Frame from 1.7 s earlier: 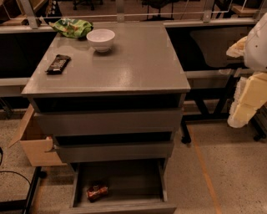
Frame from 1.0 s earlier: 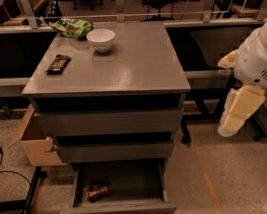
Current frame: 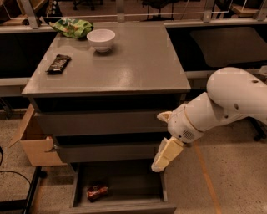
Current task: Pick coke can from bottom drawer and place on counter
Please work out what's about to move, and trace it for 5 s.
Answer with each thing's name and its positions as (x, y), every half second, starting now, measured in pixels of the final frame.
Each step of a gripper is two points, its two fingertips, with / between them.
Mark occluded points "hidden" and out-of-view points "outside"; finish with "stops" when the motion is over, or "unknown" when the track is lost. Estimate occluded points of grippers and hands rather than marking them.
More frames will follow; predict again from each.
robot gripper with cream fingers: (158, 117)/(155, 169) (157, 120)/(154, 172) (151, 133)/(149, 184) (138, 153)/(136, 202) (134, 160)/(131, 208) (134, 161)/(131, 207) (128, 165)/(125, 209) (119, 169)/(118, 212) (116, 171)/(115, 212) (117, 171)/(116, 211) (120, 170)/(119, 206)

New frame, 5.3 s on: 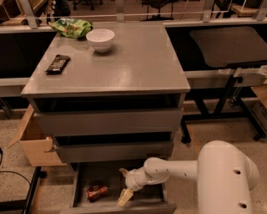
red coke can: (97, 192) (97, 192) (97, 192) (97, 192) (97, 192) (97, 192) (97, 192) (97, 192) (97, 191) (100, 190) (103, 188)
robot gripper with cream fingers: (120, 169)/(120, 205) (119, 167)/(118, 201) (119, 165)/(117, 199) (115, 166)/(113, 199) (111, 168)/(110, 200) (108, 170)/(107, 202) (105, 171)/(104, 204) (102, 175)/(101, 200) (99, 179)/(98, 196) (102, 179)/(101, 194) (104, 179)/(104, 192)

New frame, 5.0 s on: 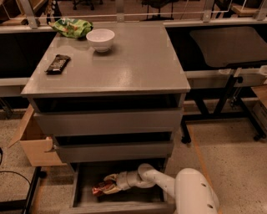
red coke can: (103, 188) (111, 185) (118, 182) (117, 181) (117, 180) (114, 181) (114, 181) (110, 175) (106, 166) (102, 151) (101, 149)
robot gripper with cream fingers: (104, 179)/(104, 192) (112, 176)/(111, 189) (120, 173)/(119, 187) (119, 172)/(119, 186) (118, 171)/(118, 186) (116, 171)/(116, 187) (115, 170)/(116, 187) (111, 164)/(113, 182) (106, 153)/(110, 173) (101, 138)/(106, 159) (99, 136)/(106, 156)

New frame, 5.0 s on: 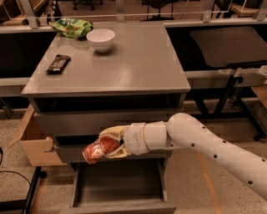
red coke can: (101, 149) (106, 133) (110, 117) (110, 100) (107, 83) (105, 70) (104, 69) (106, 64) (108, 61) (110, 62) (110, 63)
robot gripper with cream fingers: (99, 136)/(106, 156) (104, 119)/(111, 140) (107, 102)/(115, 124) (108, 86)/(117, 107) (105, 68)/(113, 90) (103, 56)/(111, 77) (103, 55)/(110, 76) (106, 50)/(110, 70) (110, 48)/(111, 65) (112, 50)/(112, 66) (112, 51)/(111, 67)

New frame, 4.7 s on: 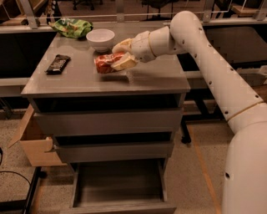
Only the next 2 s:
robot gripper with cream fingers: (113, 51)/(112, 66) (112, 51)/(111, 67) (114, 46)/(112, 70) (116, 39)/(114, 75) (119, 32)/(116, 79)

